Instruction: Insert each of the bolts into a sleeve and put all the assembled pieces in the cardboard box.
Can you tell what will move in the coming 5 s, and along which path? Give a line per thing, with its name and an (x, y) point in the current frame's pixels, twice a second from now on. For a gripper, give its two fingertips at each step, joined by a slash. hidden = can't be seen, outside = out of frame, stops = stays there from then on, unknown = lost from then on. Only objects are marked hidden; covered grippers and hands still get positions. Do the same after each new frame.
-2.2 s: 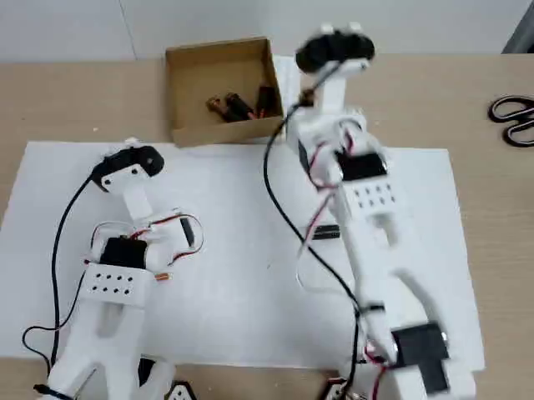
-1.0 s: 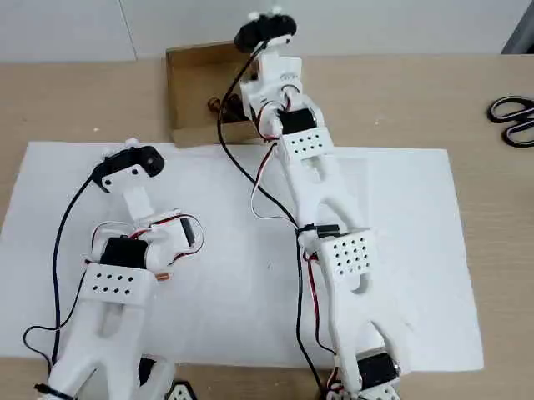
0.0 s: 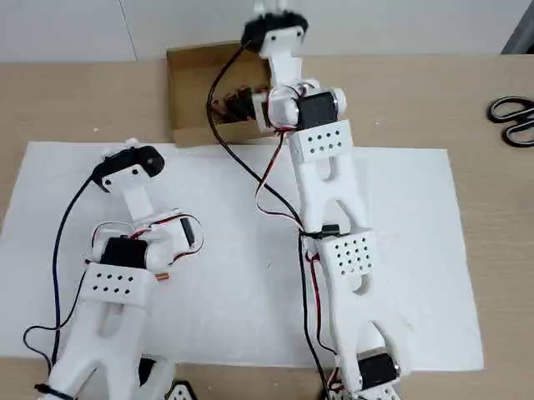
black sleeve: (325, 232) (325, 232) (325, 232) (325, 232) (325, 232) hidden hidden hidden hidden hidden (353, 215)
left gripper: (154, 225)/(159, 227) (154, 225)/(159, 227) (154, 225)/(159, 227) (154, 225)/(159, 227) (154, 225)/(159, 227) (154, 225)/(159, 227) (154, 225)/(159, 227) (154, 225)/(159, 227) (154, 225)/(159, 227) (134, 235)/(139, 235) (114, 244)/(119, 243)
right gripper: (262, 102)/(285, 97) (287, 149)/(310, 142) (303, 190)/(324, 181) (308, 213)/(325, 201) (320, 226)/(331, 208) (322, 237)/(333, 217) (324, 239)/(333, 221) (325, 238)/(330, 223) (333, 232)/(333, 217) (340, 228)/(337, 215) (347, 225)/(341, 212)

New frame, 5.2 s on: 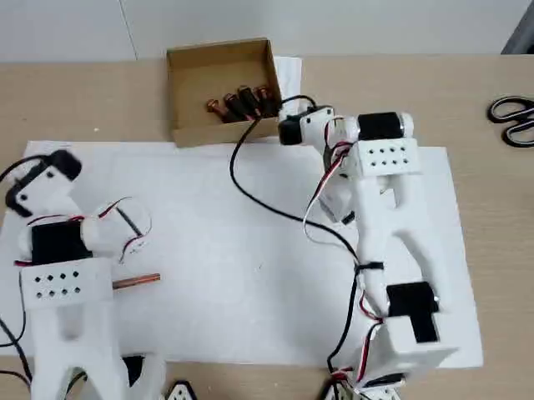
black sleeve: (353, 215) (349, 223) (340, 226) stops
left gripper: (106, 248)/(111, 247) (99, 298)/(104, 295) (100, 298)/(105, 297) (108, 303)/(114, 302) (113, 304)/(120, 301) (113, 286)/(120, 279) (113, 279)/(130, 264) (118, 292)/(135, 277) (121, 293)/(143, 271) (123, 293)/(152, 261) (123, 292)/(151, 261)
right gripper: (350, 223)/(343, 211) (345, 232)/(338, 219) (336, 234)/(329, 222) stops

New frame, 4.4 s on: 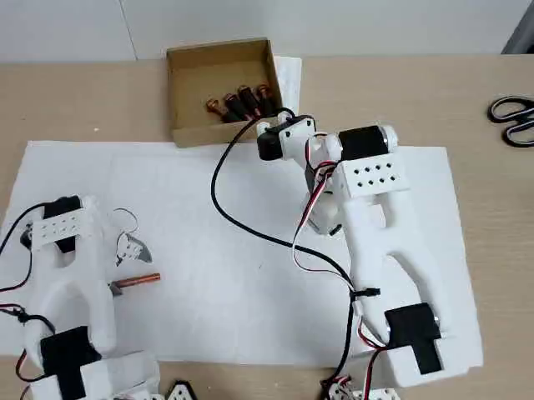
copper bolt: (132, 282) (131, 277) (127, 277) (123, 276) (119, 275) (134, 264) (149, 253) (151, 249) (145, 248) stops
white paper sheet: (234, 252) (234, 252) (229, 255) (223, 259) (217, 262) (219, 261) (220, 260) (220, 259) stops
left gripper: (123, 293)/(152, 262) (123, 292)/(153, 260) (123, 291)/(147, 268) (123, 290)/(140, 275) (124, 289)/(134, 283) (134, 278)/(145, 275) (144, 268)/(155, 268) (144, 264)/(155, 265) (137, 264)/(148, 266) (130, 255)/(141, 255) (127, 237)/(137, 238)

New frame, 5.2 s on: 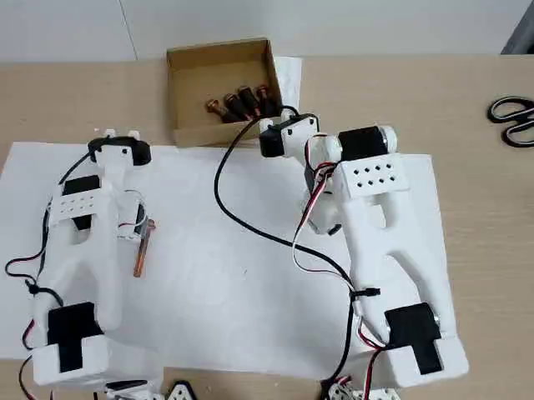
copper bolt: (144, 248) (150, 249) (150, 249) (150, 249) (150, 249) (151, 249) (149, 244) (140, 219) (134, 170) (137, 117) (145, 110)
left gripper: (127, 229)/(137, 231) (136, 217)/(148, 220) (143, 223)/(159, 228) (144, 231)/(164, 236) (145, 239)/(168, 243) (147, 241)/(162, 245) (145, 238)/(156, 241) (135, 211)/(147, 213) (128, 160)/(142, 161) (130, 109)/(145, 109) (135, 101)/(151, 99)
right gripper: (334, 233)/(327, 221) (334, 233)/(327, 221) (334, 233)/(327, 221) (333, 233)/(327, 220) (333, 233)/(327, 220) (333, 233)/(327, 220) (333, 233)/(327, 220) (329, 233)/(328, 220) (321, 232)/(328, 219) (316, 227)/(327, 218) (306, 230)/(321, 221)

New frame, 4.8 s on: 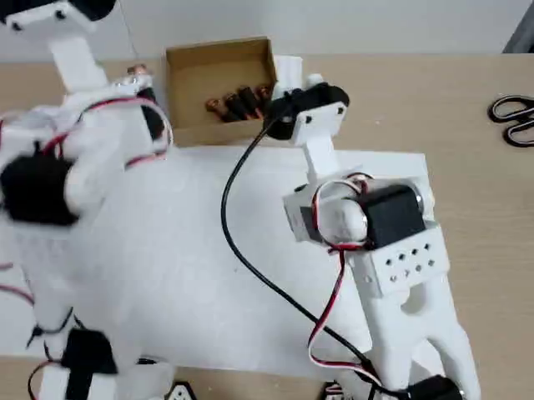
copper bolt: (139, 85) (152, 147) (165, 209) (195, 214) (209, 208) (220, 216) (228, 219) (229, 220) (229, 222) (230, 225) (240, 250)
black sleeve: hidden hidden (290, 244) (252, 264) (249, 262) (242, 260) (242, 261) (244, 259) (250, 254) (246, 258) (250, 258)
left gripper: (131, 78)/(147, 78) (140, 135)/(156, 132) (149, 193)/(166, 186) (174, 197)/(193, 190) (185, 189)/(205, 182) (198, 197)/(218, 191) (208, 200)/(228, 194) (209, 201)/(229, 196) (210, 202)/(229, 197) (212, 205)/(231, 200) (226, 233)/(244, 233)
right gripper: (312, 225)/(326, 217) (296, 237)/(312, 227) (280, 250)/(298, 238) (243, 271)/(260, 258) (239, 267)/(258, 254) (232, 265)/(252, 253) (232, 267)/(251, 255) (234, 264)/(254, 252) (239, 259)/(259, 248) (235, 263)/(255, 252) (240, 262)/(259, 251)

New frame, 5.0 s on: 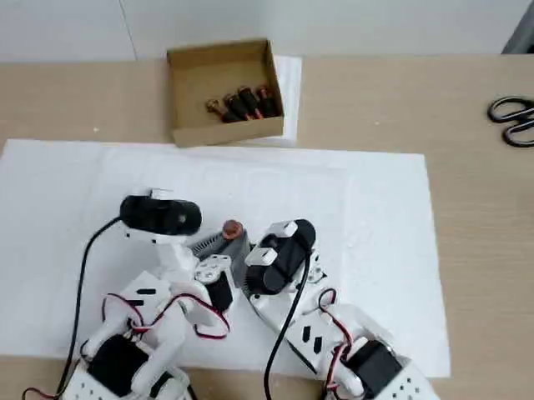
copper bolt: (240, 250) (243, 253) (246, 256) (249, 259) (249, 259) (270, 245) (289, 199) (278, 132) (265, 86) (259, 87) (255, 90)
black sleeve: (250, 258) (250, 258) (250, 258) (249, 258) (249, 258) (270, 243) (289, 198) (278, 131) (265, 85) (259, 85) (255, 89)
left gripper: (226, 233)/(244, 233) (230, 232)/(248, 238) (233, 231)/(252, 244) (237, 229)/(255, 250) (200, 210)/(212, 215) (150, 202)/(158, 202) (128, 213)/(137, 213) (132, 222)/(140, 222) (134, 229)/(142, 229) stops
right gripper: (240, 262)/(259, 251) (240, 262)/(258, 250) (239, 261)/(258, 250) (239, 261)/(258, 249) (238, 260)/(258, 249) (258, 246)/(278, 236) (277, 200)/(297, 191) (267, 137)/(286, 130) (257, 93)/(274, 86) (252, 89)/(268, 83) (248, 93)/(264, 88)

